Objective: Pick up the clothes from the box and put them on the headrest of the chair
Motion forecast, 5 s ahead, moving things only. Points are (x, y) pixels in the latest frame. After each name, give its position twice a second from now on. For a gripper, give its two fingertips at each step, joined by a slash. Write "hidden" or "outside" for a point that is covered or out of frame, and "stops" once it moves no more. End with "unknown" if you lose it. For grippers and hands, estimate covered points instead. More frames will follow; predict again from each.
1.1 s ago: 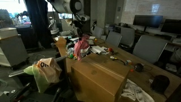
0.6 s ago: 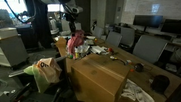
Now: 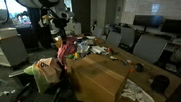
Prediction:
pink cloth: (66, 50) (62, 55) (52, 55) (46, 56) (40, 56) (36, 57) (37, 59) (37, 61) stops
gripper: (65, 44)/(65, 43) (59, 50)/(59, 49) (49, 49)/(49, 49) (40, 45)/(40, 45) (34, 45)/(34, 45) (32, 48)/(31, 48) (30, 49)/(29, 50) (36, 53)/(36, 53) (38, 56)/(38, 56) (37, 56)/(36, 56) (39, 54)/(34, 56)

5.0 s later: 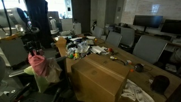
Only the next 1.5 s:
gripper: (39, 54)/(34, 56) (41, 51)/(33, 54) (45, 43)/(37, 45) (49, 38)/(43, 37)

